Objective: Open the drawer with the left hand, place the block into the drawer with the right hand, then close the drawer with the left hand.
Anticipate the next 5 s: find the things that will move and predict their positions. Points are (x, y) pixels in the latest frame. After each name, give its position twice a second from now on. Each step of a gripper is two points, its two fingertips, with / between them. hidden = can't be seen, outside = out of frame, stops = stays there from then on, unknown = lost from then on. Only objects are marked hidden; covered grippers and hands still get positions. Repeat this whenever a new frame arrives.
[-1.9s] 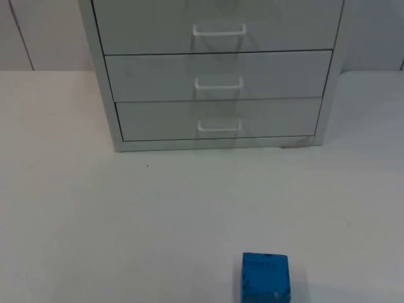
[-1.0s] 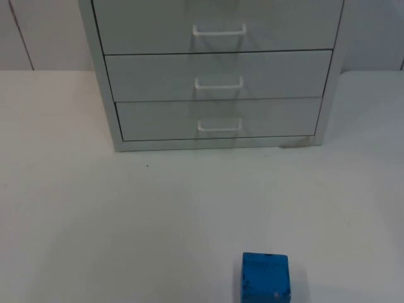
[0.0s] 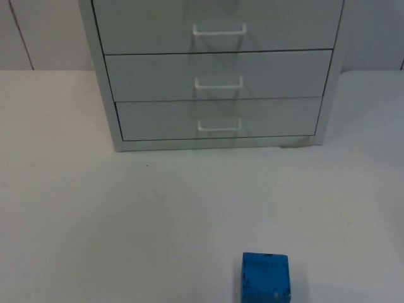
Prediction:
robot's left gripper: outside outside/(27, 137) (128, 134)/(144, 169) (180, 120)/(181, 158) (224, 122)/(225, 155) (233, 137)/(232, 168) (217, 124)/(217, 148) (218, 141)/(218, 161) (221, 156)/(221, 157) (223, 139)/(223, 139) (215, 114)/(216, 141)

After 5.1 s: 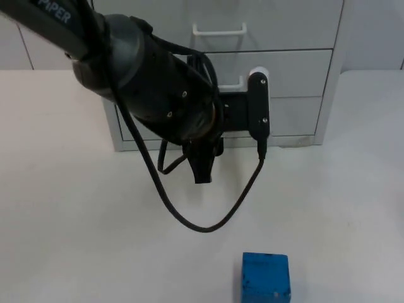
gray drawer with white handle: (218, 119) (218, 119) (218, 119) (222, 136) (226, 149) (229, 157) stops
robot's left gripper: (210, 114)/(212, 141) (212, 127)/(214, 153) (214, 138)/(214, 141) (221, 171)/(221, 174) (226, 207)/(225, 212) (229, 222)/(229, 227) (240, 216)/(234, 255) (236, 194)/(231, 235) (212, 148)/(227, 184) (151, 55)/(181, 83) (42, 96)/(78, 117)

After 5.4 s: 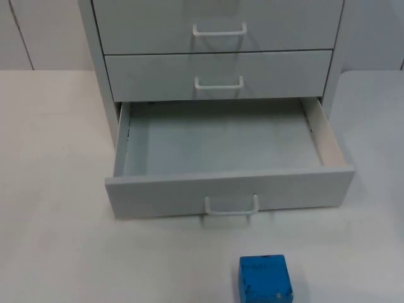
blue block: (265, 282) (265, 282) (265, 282) (265, 282) (265, 282) (265, 282) (265, 282) (270, 283) (278, 163) (321, 112) (278, 143)
robot's right gripper: outside outside outside outside (348, 284)/outside (224, 272)/(295, 258) (229, 267)/(300, 270) (246, 281)/(286, 281) (262, 150)/(305, 144) (306, 100)/(345, 100) (265, 134)/(296, 130)

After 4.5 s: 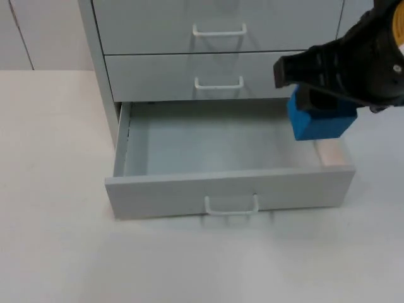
blue block: (321, 112) (278, 143) (263, 153) stops
robot's right gripper: (306, 100)/(345, 100) (265, 134)/(296, 130) (249, 155)/(278, 152) (239, 116)/(285, 114) (309, 105)/(366, 99) (365, 138)/outside outside outside outside outside outside

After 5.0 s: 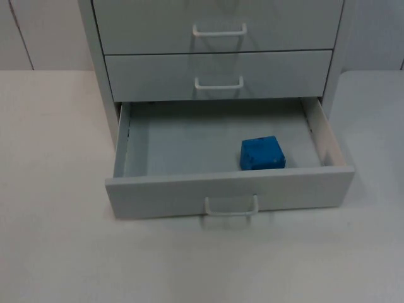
gray drawer with white handle: (229, 157) (229, 157) (229, 157) (229, 157) (229, 157) (229, 157) (229, 157) (225, 153) (223, 142) (221, 134) (220, 126)
blue block: (263, 154) (263, 154) (263, 154) (263, 154) (263, 154) (263, 154) (263, 154) (260, 149) (256, 133) hidden hidden
robot's left gripper: outside (49, 137)/(72, 153) (134, 239)/(134, 239) (187, 227)/(187, 228) (227, 209)/(227, 209) (235, 227)/(235, 227) (216, 198)/(216, 198) (221, 185)/(221, 185) (213, 160)/(213, 160) (199, 124)/(199, 124) (196, 120)/(196, 120)

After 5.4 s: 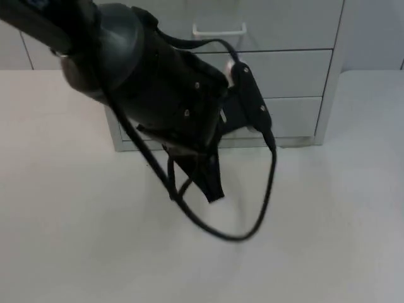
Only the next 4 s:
robot's left gripper: (189, 139)/(189, 139) (214, 168)/(214, 168) (143, 116)/(143, 116) outside outside stops

